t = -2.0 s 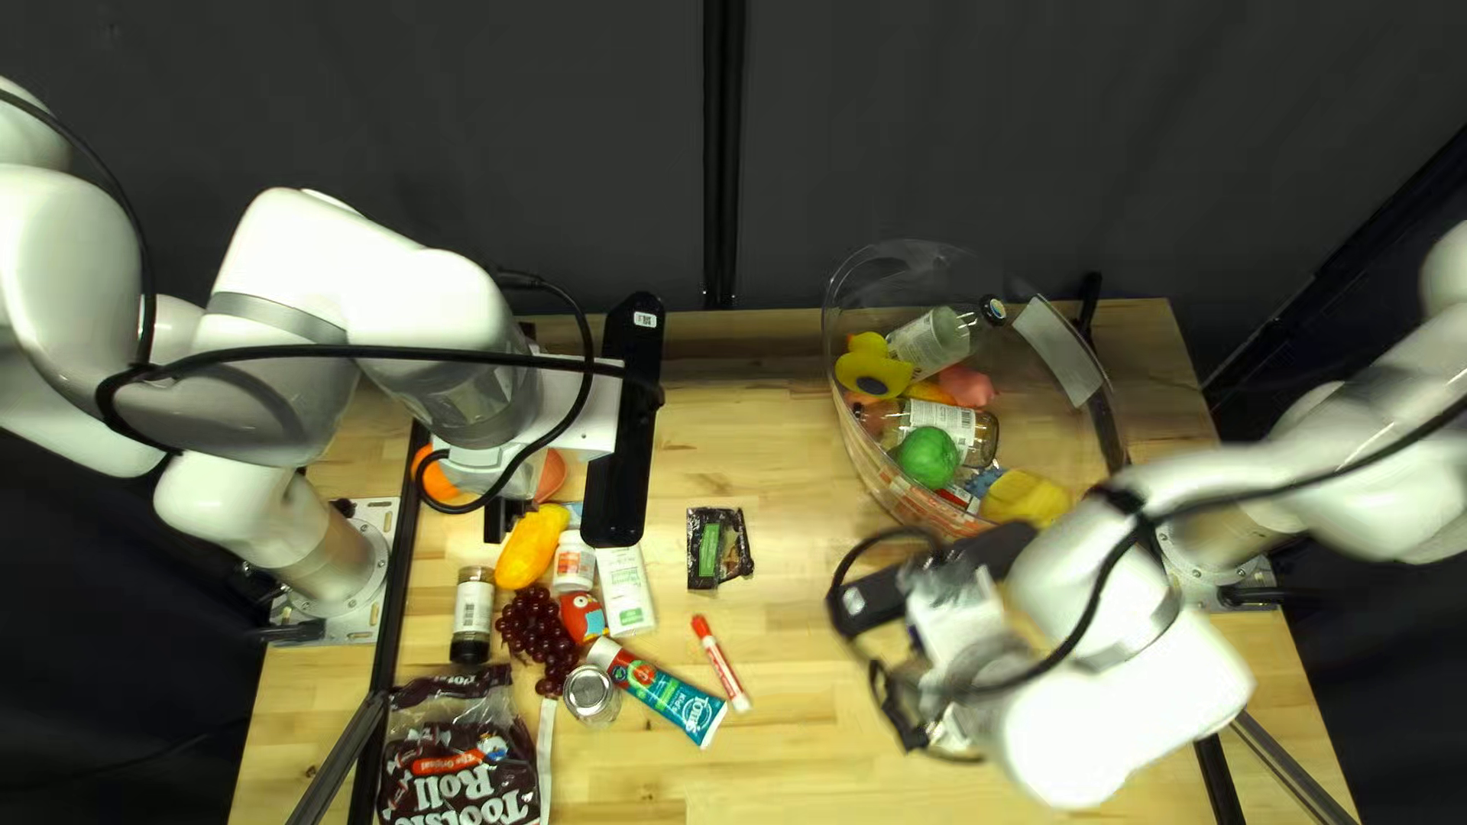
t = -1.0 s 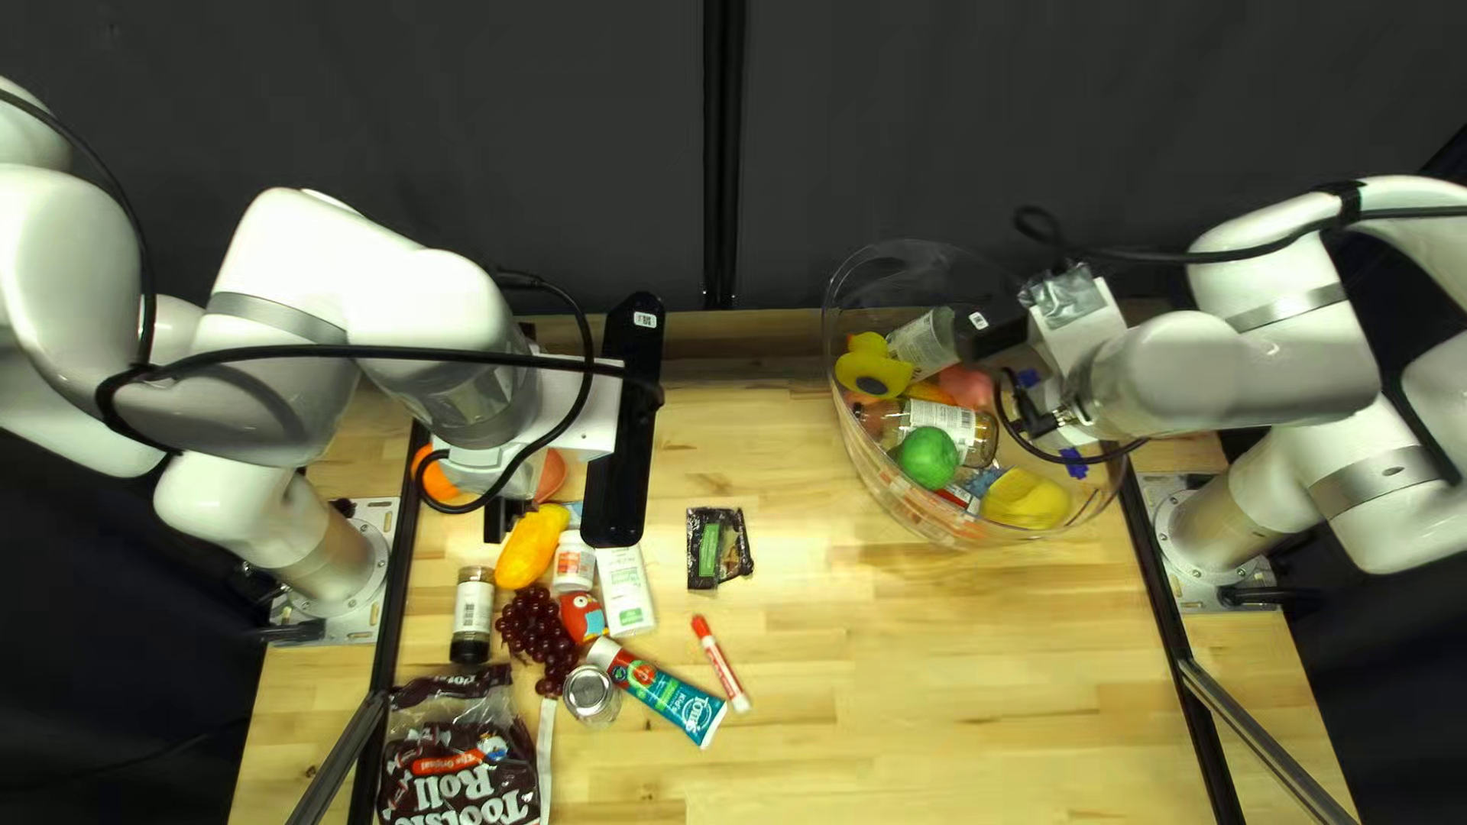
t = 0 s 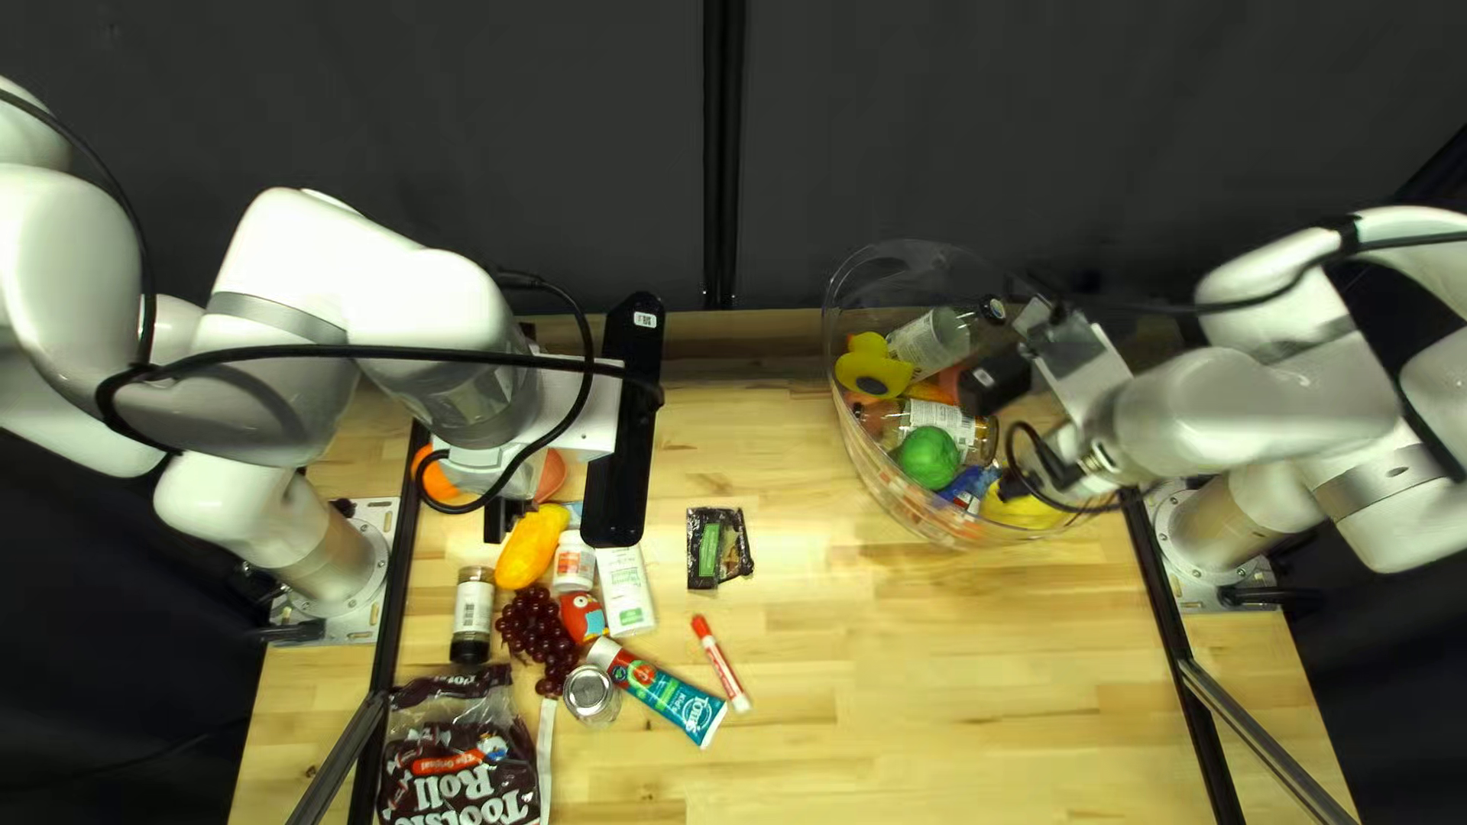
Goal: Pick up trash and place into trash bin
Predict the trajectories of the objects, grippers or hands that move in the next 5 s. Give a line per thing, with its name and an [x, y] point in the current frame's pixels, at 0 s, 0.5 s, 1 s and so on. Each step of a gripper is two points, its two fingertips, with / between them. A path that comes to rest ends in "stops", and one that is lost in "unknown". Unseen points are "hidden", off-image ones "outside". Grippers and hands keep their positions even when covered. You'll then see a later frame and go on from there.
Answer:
left gripper: [507, 534]/[520, 431] [507, 534]/[520, 431] [507, 534]/[520, 431] [508, 535]/[523, 433] [517, 542]/[535, 442] [525, 548]/[547, 451] [529, 551]/[552, 454] [545, 559]/[568, 463] [588, 589]/[610, 497] [592, 589]/[615, 497] [580, 611]/[622, 528]
right gripper: [1022, 481]/[1096, 435] [1063, 500]/[1125, 438] [1103, 519]/[1155, 440] [1141, 528]/[1180, 443] [1183, 535]/[1200, 446] [1226, 541]/[1221, 448] [1238, 544]/[1227, 450] [1243, 547]/[1230, 453] [1263, 543]/[1242, 449] stops

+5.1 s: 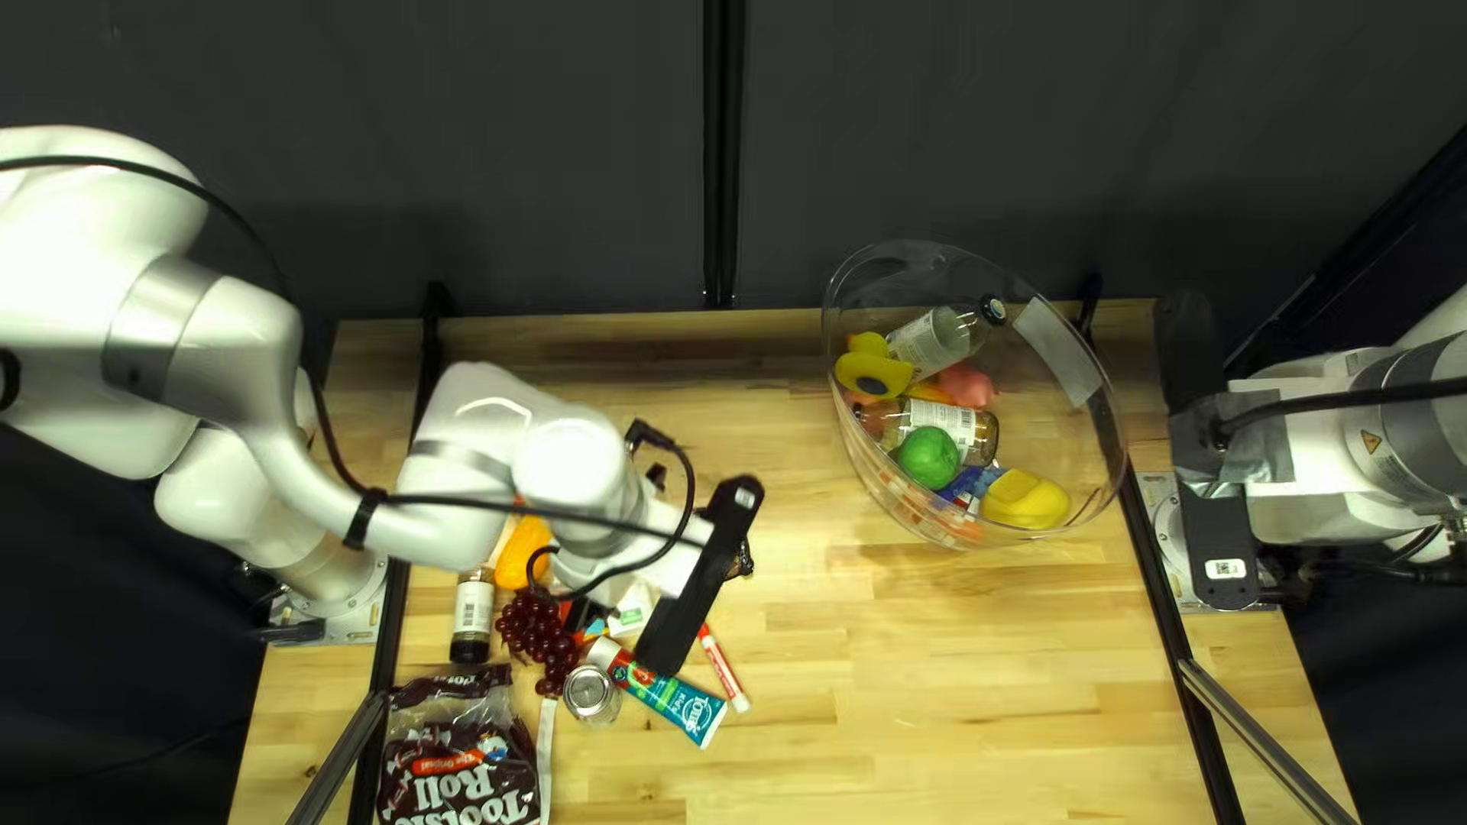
left gripper: [575, 619]/[623, 539] [602, 644]/[664, 571] [611, 647]/[675, 578] [630, 664]/[699, 600] [657, 656]/[726, 603] [673, 657]/[730, 613] [695, 639]/[713, 626] [688, 618]/[707, 604] [761, 537]/[786, 511] [833, 457]/[864, 419] [825, 464]/[872, 411]

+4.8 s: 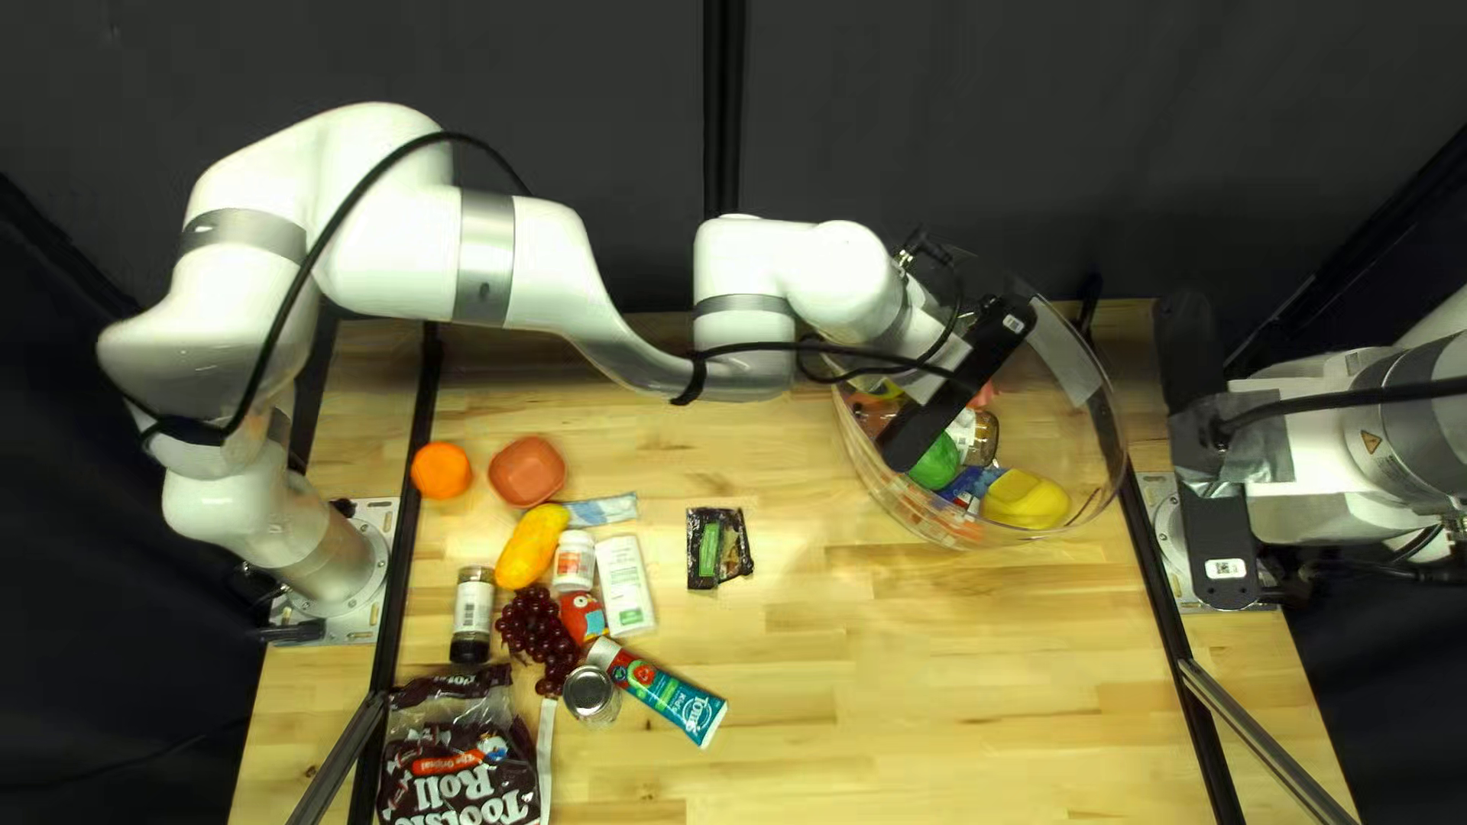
black and green snack packet: [718, 545] [718, 545] [718, 545] [718, 545] [718, 549] [716, 547] [736, 543] [782, 513] hidden hidden [954, 379]
left gripper: [871, 415]/[905, 371] [775, 516]/[837, 454] [708, 566]/[788, 512] [692, 549]/[771, 526] [697, 553]/[747, 540] [701, 550]/[735, 542] [722, 545]/[752, 538] [771, 515]/[801, 506] [858, 442]/[890, 431] [894, 412]/[942, 395] [796, 531]/[876, 504]

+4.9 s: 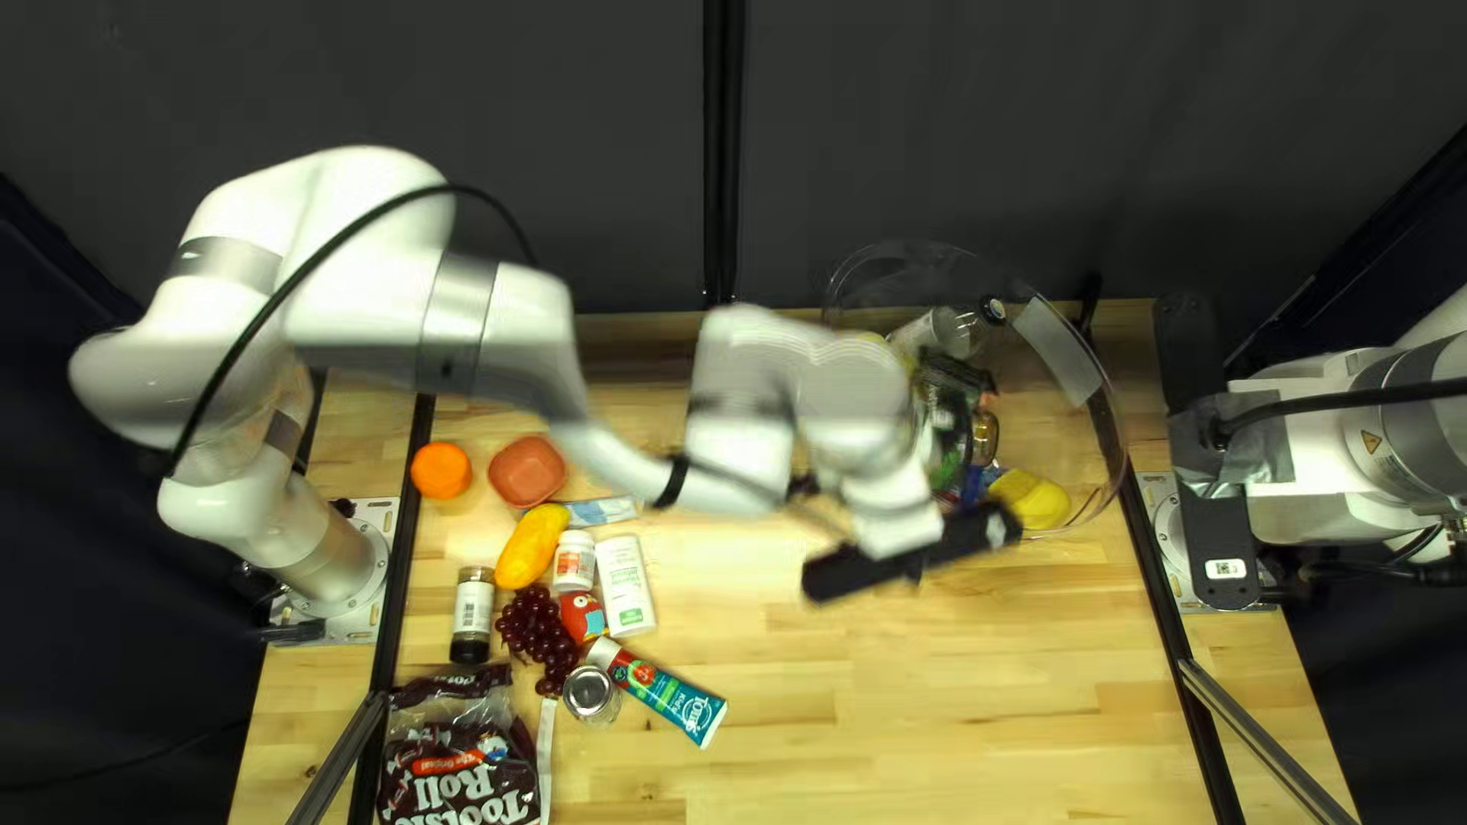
left gripper: [816, 495]/[896, 468] [733, 647]/[812, 621] [660, 739]/[736, 708] [603, 743]/[673, 695] [565, 736]/[630, 679] [563, 719]/[618, 668] [570, 717]/[612, 678] [601, 702]/[645, 664] [691, 641]/[736, 606] [778, 574]/[823, 541] [842, 470]/[877, 431]

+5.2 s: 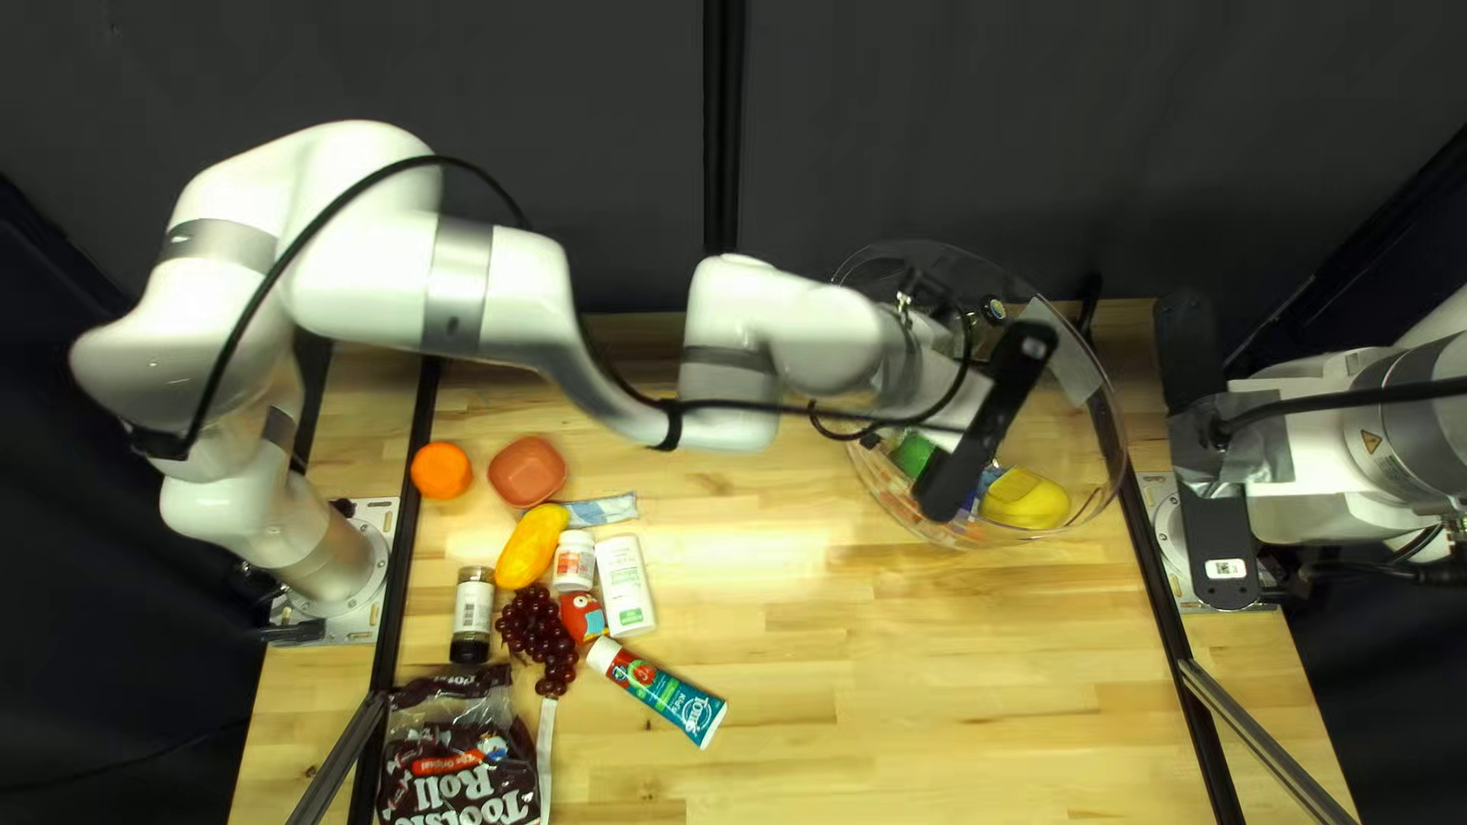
teal toothpaste tube: [660, 692] [660, 692] [660, 692] [660, 692] [660, 692] hidden hidden hidden hidden [772, 595] [889, 449]
left gripper: [873, 419]/[903, 378] [851, 442]/[881, 382] [809, 477]/[850, 390] [684, 649]/[756, 584] [642, 722]/[711, 660] [628, 731]/[686, 669] [632, 720]/[677, 665] [639, 709]/[671, 669] [667, 687]/[692, 658] [757, 609]/[786, 582] [873, 462]/[902, 437]

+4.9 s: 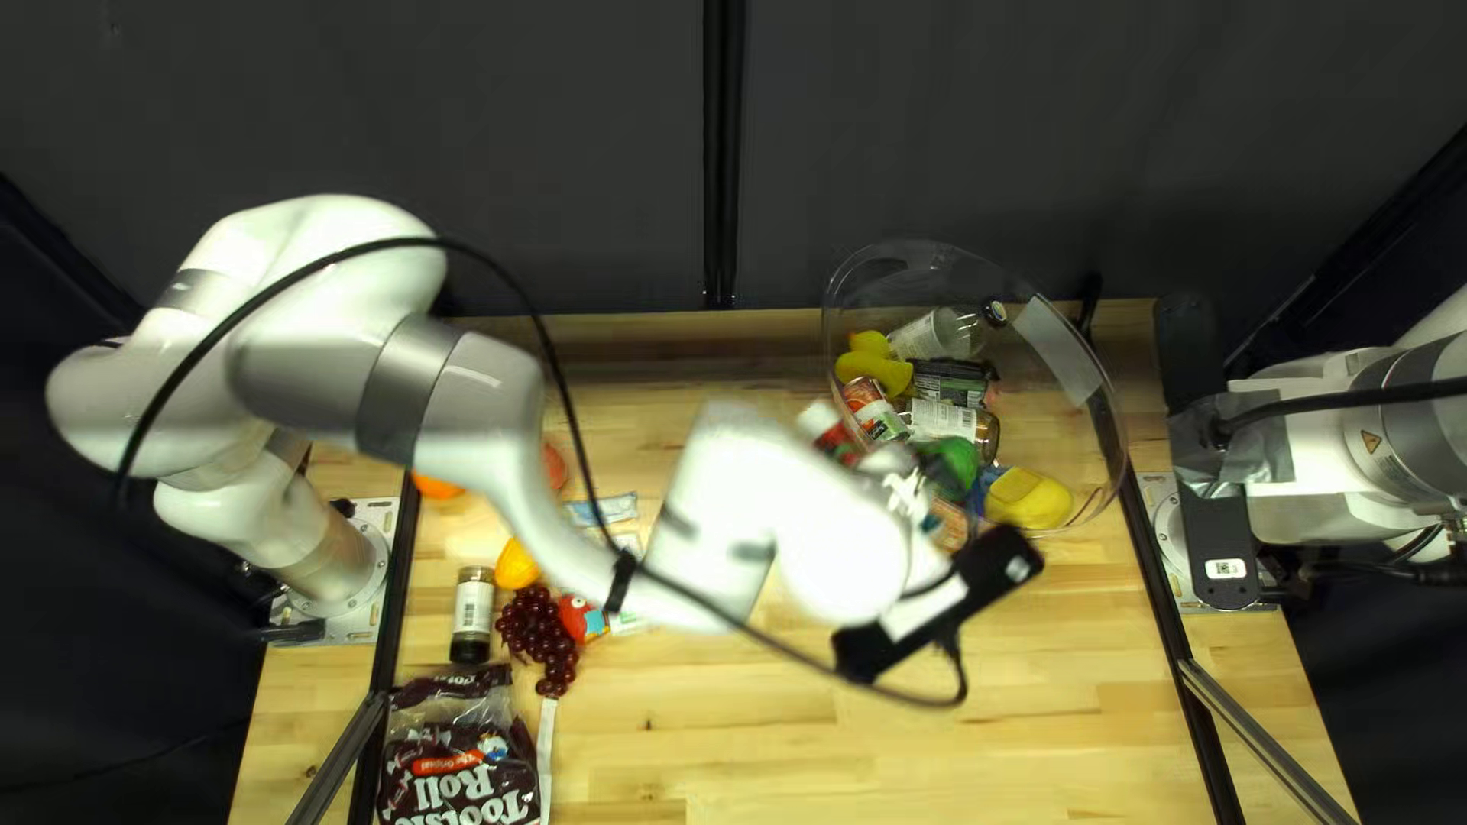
teal toothpaste tube: [876, 470] [927, 388] [903, 449] stops
left gripper: [860, 484]/[889, 458] [912, 401]/[943, 375] [884, 462]/[956, 409] [762, 567]/[838, 506] [686, 621]/[764, 563] [638, 646]/[716, 599] [594, 660]/[672, 621] [567, 642]/[643, 600] [557, 639]/[633, 597] [565, 654]/[643, 614] [580, 637]/[653, 600]

